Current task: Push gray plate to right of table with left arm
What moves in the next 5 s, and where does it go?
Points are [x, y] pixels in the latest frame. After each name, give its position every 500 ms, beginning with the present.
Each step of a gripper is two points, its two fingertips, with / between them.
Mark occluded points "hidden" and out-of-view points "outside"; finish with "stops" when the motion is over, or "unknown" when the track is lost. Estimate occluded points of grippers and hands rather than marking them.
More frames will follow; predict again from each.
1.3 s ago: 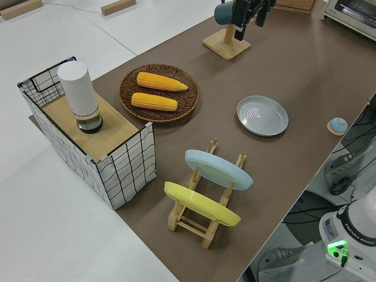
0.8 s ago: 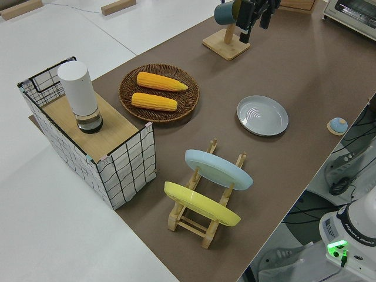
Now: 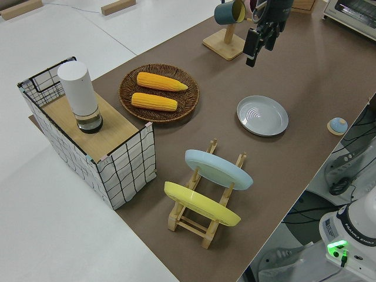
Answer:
gray plate: [263, 116] [263, 116] [263, 116] [263, 116] [263, 116] [263, 116] [268, 110] [276, 101] [286, 89] [300, 74] [310, 64]
black robot gripper: [250, 66]/[269, 50] [248, 94]/[266, 77] [246, 115]/[264, 98] [245, 125]/[263, 107] [244, 134]/[261, 116] [247, 136]/[256, 125] [255, 128]/[260, 122] [264, 117]/[268, 112] [276, 104]/[278, 101] [292, 88]/[294, 85] [304, 77]/[306, 74]

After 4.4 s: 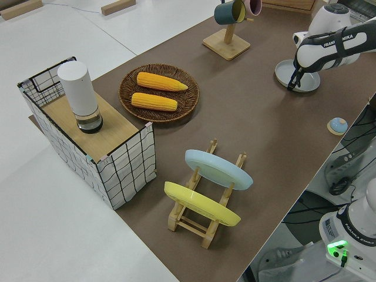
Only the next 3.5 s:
gray plate: [298, 76] [308, 66] [317, 57] stops
black robot gripper: [290, 90]/[292, 87] [302, 80]/[304, 77] [312, 71]/[315, 67] [309, 72]/[318, 61] [305, 67]/[317, 53] [296, 57]/[309, 43] [282, 50]/[295, 36] [267, 52]/[283, 37]

